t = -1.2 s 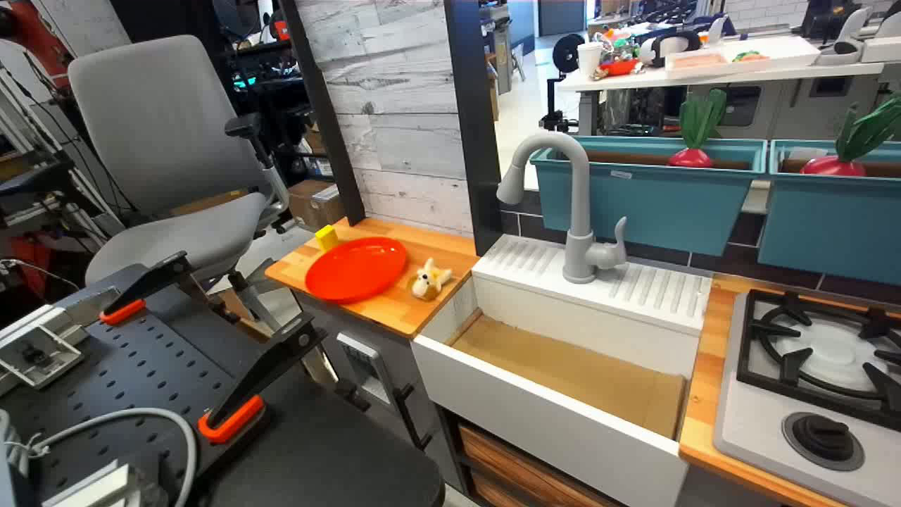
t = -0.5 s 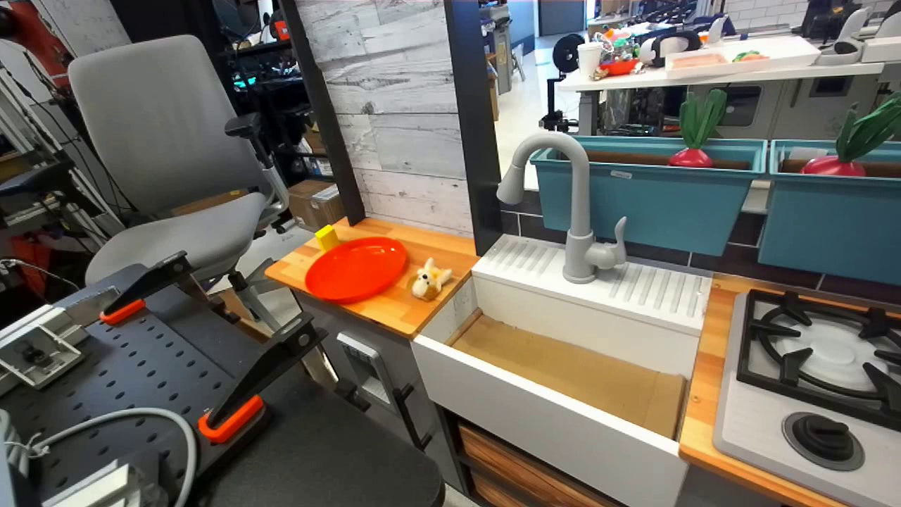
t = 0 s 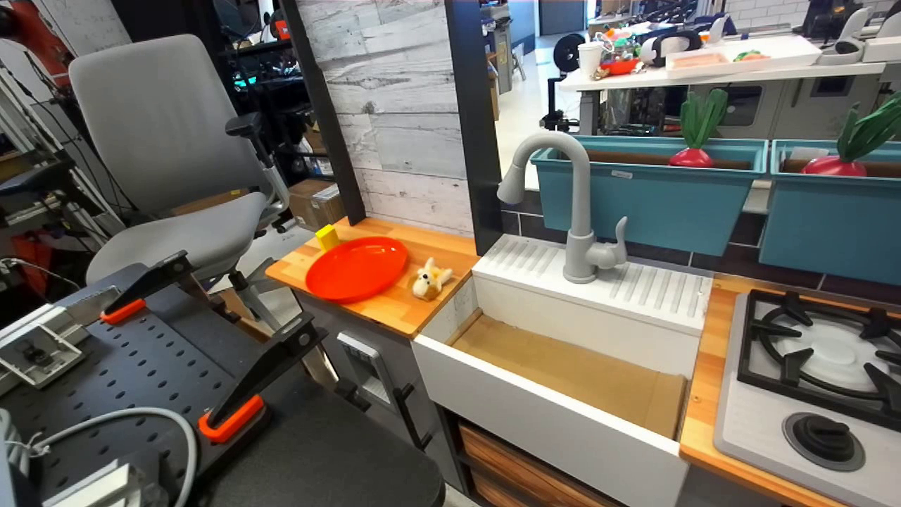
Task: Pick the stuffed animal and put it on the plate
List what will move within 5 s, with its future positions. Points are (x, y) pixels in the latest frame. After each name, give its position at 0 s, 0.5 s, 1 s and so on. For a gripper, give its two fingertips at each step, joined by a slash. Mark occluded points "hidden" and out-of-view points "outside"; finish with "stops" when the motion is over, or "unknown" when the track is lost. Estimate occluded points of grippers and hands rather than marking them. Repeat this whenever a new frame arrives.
small cream stuffed animal: (429, 279) (429, 279) (429, 279) (429, 279) (429, 279) (429, 279) (429, 279) (430, 280) (425, 276) (395, 255) (356, 240)
gripper: outside (287, 8)/(246, 25) (374, 137)/(334, 128) (418, 215)/(378, 199) (420, 222)/(381, 205) (429, 260)/(393, 240) (439, 283)/(404, 261) (442, 293)/(417, 276) (434, 291)/(427, 286) (402, 258)/(397, 255) (355, 244)/(350, 242)

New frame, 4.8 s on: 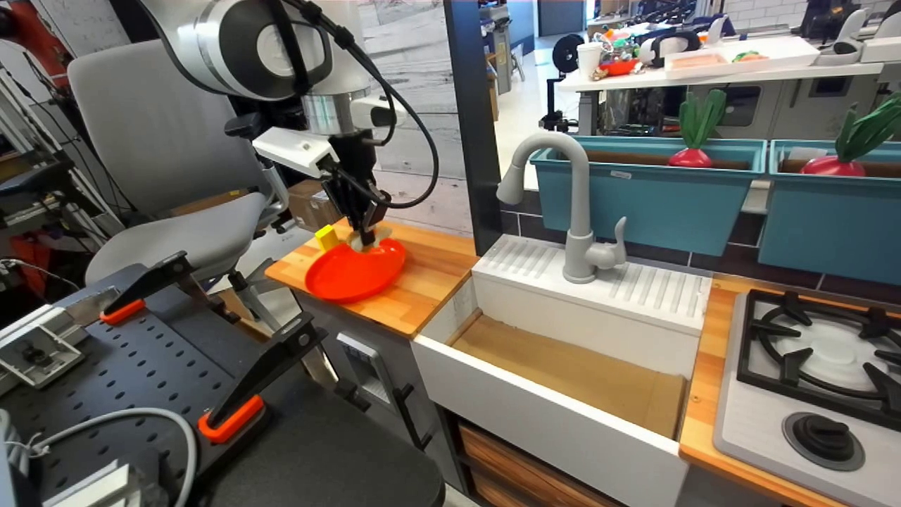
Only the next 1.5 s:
small cream stuffed animal: (365, 237) (346, 246) (364, 255) (367, 258)
gripper: (370, 243)/(365, 240) (349, 251)/(344, 249) (368, 263)/(363, 261) (375, 260)/(356, 253)

